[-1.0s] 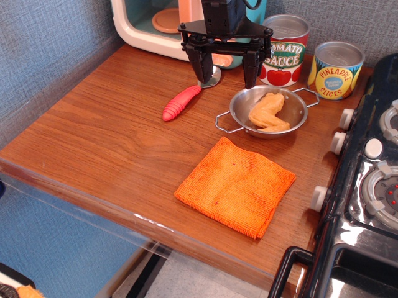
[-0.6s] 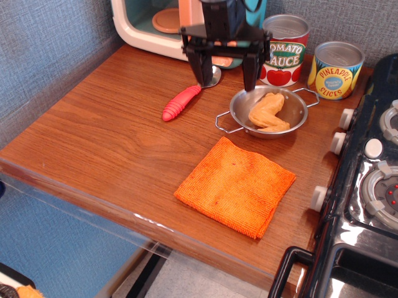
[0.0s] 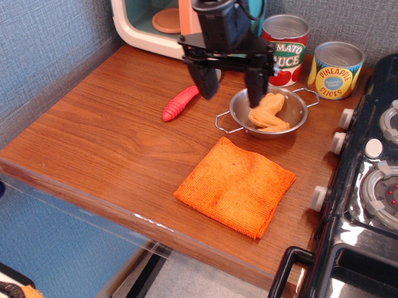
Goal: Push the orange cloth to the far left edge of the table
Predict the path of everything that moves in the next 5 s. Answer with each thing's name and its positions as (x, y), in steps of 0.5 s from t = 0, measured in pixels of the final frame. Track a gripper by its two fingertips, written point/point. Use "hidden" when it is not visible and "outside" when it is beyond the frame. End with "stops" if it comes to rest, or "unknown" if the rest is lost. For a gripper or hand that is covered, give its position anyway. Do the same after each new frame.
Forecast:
orange cloth: (236, 187) (236, 187) (236, 187) (237, 187) (239, 186) (233, 185) (188, 175) (127, 160) (75, 151) (74, 151) (76, 154)
black robot gripper: (208, 99)/(254, 107) (230, 141)/(274, 154) (231, 169)/(274, 188) (223, 175)/(265, 195) (229, 184)/(271, 205) (222, 183)/(262, 202) (177, 174)/(213, 191) (117, 159)/(149, 173) (65, 151)/(93, 164) (64, 141)/(95, 152) (65, 134)/(99, 144)

